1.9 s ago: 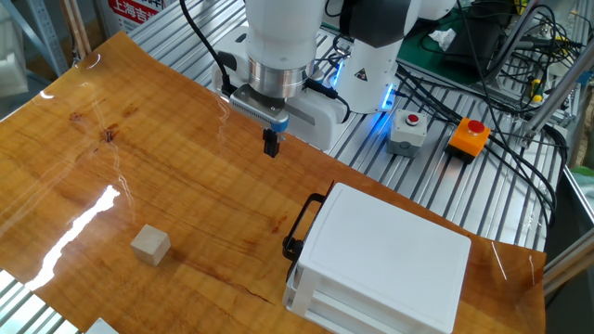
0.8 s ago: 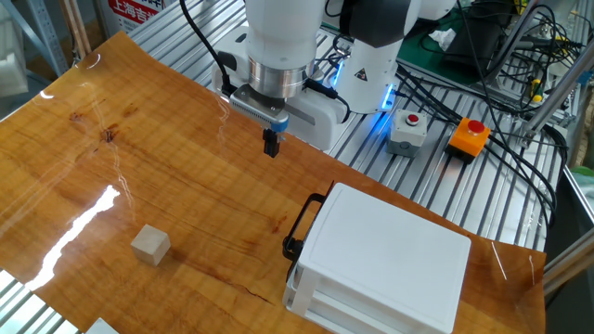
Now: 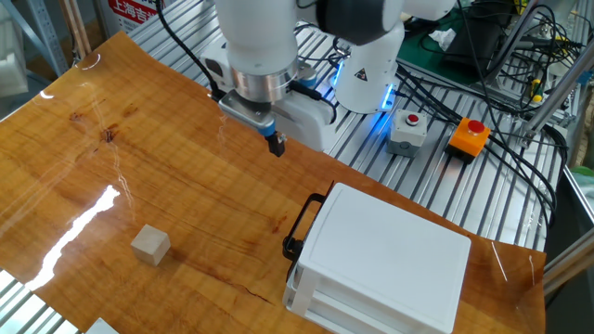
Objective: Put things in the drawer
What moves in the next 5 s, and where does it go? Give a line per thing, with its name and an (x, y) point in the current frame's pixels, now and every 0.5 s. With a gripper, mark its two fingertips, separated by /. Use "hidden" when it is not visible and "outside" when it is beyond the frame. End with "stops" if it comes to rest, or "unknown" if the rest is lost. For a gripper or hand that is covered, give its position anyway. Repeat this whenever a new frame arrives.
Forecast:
gripper: (277, 152)/(277, 152) (281, 158)/(281, 158) (281, 165)/(281, 165) (290, 167)/(290, 167) (290, 166)/(290, 166) (290, 166)/(290, 166) (290, 166)/(290, 166) (290, 168)/(290, 168) (294, 183)/(294, 183) (296, 192)/(296, 192) (297, 205)/(297, 205)

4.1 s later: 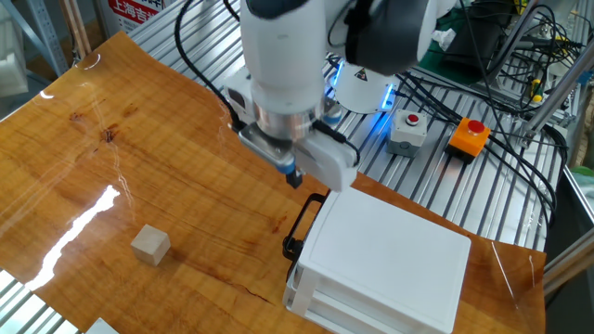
gripper: (295, 185)/(295, 185) (296, 196)/(296, 196) (297, 205)/(297, 205) (297, 205)/(297, 205) (297, 205)/(297, 205) (275, 195)/(316, 224) (263, 200)/(304, 227) (260, 200)/(300, 226) (259, 202)/(299, 228) stops

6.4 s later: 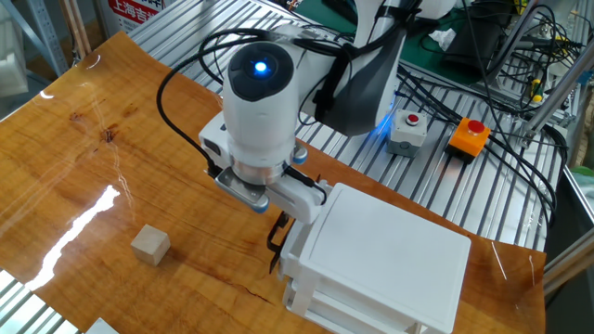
white drawer with black handle: (352, 250) (343, 247) (335, 243) (329, 241) (323, 238) (318, 237) stops
gripper: (242, 197)/(280, 222) (234, 195)/(272, 219) (229, 192)/(267, 215) (223, 188)/(260, 211) (221, 188)/(259, 212) (209, 189)/(247, 212) (207, 188)/(246, 212) (211, 186)/(250, 209) (199, 184)/(240, 209) (188, 183)/(228, 209) (186, 183)/(225, 208)

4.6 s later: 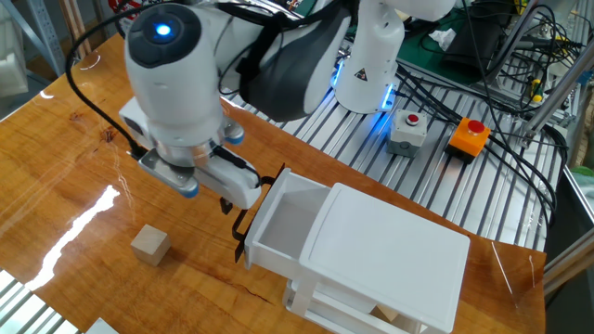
gripper: (184, 183)/(224, 208) (187, 182)/(225, 208) (190, 179)/(223, 210) (189, 180)/(223, 211) (167, 193)/(201, 224) (145, 204)/(181, 233) (132, 212)/(168, 238) (127, 216)/(164, 241) (131, 221)/(166, 245) (134, 228)/(169, 250) (136, 233)/(171, 254)

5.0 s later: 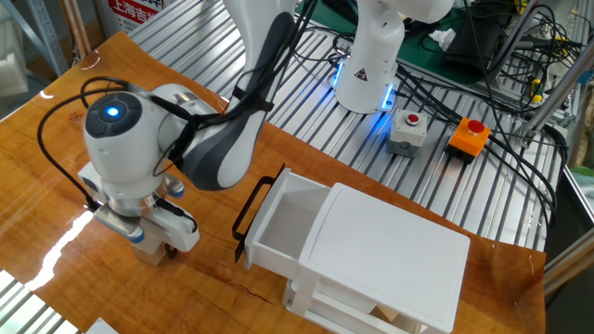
wooden cube: (150, 245) (150, 245) (150, 245) (154, 250) (154, 250) (158, 246) (161, 243) (167, 235) (174, 227) (184, 216) (194, 204)
gripper: (136, 233)/(171, 254) (139, 236)/(174, 256) (139, 236)/(174, 256) (139, 236)/(174, 256) (139, 236)/(174, 256) (150, 237)/(168, 248) (157, 232)/(175, 244) (164, 226)/(182, 238) (169, 214)/(187, 227) (175, 204)/(193, 218) (188, 190)/(205, 205)

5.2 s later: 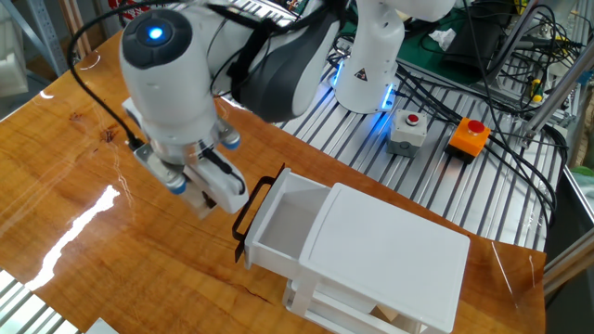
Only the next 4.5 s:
wooden cube: (198, 199) (203, 194) (203, 193) (203, 194) (204, 195) (214, 192) (232, 188) (259, 184) (282, 185) (291, 192)
gripper: (194, 184)/(211, 200) (198, 178)/(215, 195) (198, 179)/(215, 195) (196, 181)/(215, 195) (194, 183)/(215, 196) (204, 180)/(224, 194) (224, 175)/(244, 190) (253, 168)/(272, 184) (276, 170)/(295, 186) (286, 181)/(306, 197)

